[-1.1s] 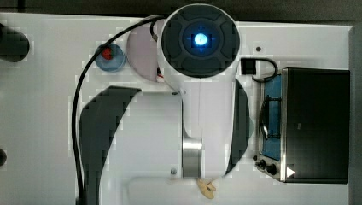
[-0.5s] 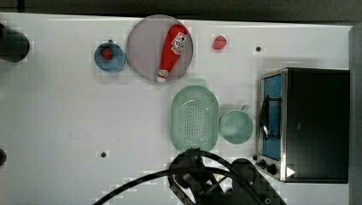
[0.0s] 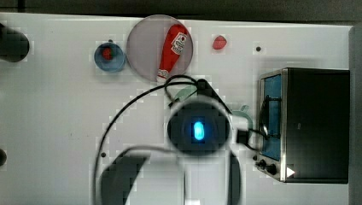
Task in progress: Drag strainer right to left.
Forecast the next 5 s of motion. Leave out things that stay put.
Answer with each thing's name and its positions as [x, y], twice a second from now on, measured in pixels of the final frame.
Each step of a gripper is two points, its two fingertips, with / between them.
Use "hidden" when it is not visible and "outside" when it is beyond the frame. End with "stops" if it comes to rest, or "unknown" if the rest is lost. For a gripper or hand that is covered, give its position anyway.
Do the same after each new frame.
green oval strainer: [195, 119] [195, 119] [195, 119] [192, 119] [176, 121] [151, 123] [133, 121] [118, 124] [107, 126] [93, 124] [79, 123]
gripper: [203, 144]/[182, 115] [192, 142]/[184, 118] [189, 134]/[186, 110] [180, 138]/[178, 115] [161, 139]/[160, 117] [135, 139]/[133, 116] [116, 135]/[116, 112] [101, 139]/[102, 117] [90, 140]/[92, 117] [77, 136]/[79, 113] [61, 137]/[63, 114]

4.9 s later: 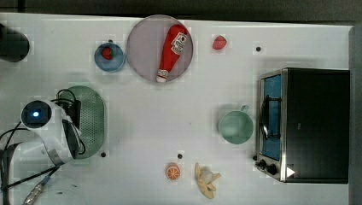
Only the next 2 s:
gripper: [64, 136]/[66, 113] [64, 144]/[63, 121] [83, 122]/[71, 97] [210, 87]/[188, 50] [316, 135]/[297, 98]

